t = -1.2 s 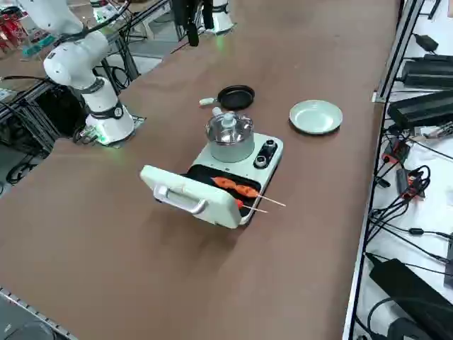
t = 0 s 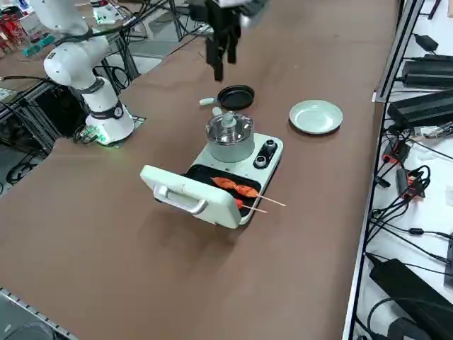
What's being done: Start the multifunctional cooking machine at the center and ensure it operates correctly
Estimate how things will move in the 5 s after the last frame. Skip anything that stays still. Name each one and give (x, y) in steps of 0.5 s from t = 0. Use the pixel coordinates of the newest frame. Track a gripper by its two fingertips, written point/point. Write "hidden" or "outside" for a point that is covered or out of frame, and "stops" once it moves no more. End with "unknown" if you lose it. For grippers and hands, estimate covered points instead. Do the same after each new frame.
gripper: (220, 83)/(234, 66) (250, 121)/(263, 105) (263, 135)/(274, 120) (264, 144)/(276, 131) (264, 148)/(276, 135) (263, 150)/(276, 138) (262, 151)/(275, 139) (262, 152)/(274, 141) (265, 151)/(275, 141) (269, 148)/(275, 143) (269, 148)/(275, 142)

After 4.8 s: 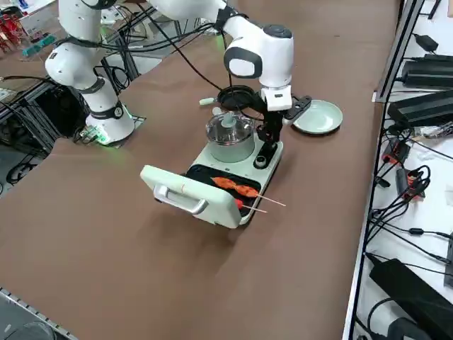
gripper: (269, 148)/(275, 142) (269, 148)/(275, 142) (269, 148)/(275, 142) (271, 148)/(274, 141) (273, 145)/(274, 140) (273, 144)/(273, 141) (277, 134)/(276, 122) (285, 96)/(282, 80) (281, 68)/(278, 53) (274, 39)/(272, 25) (255, 28)/(261, 14)

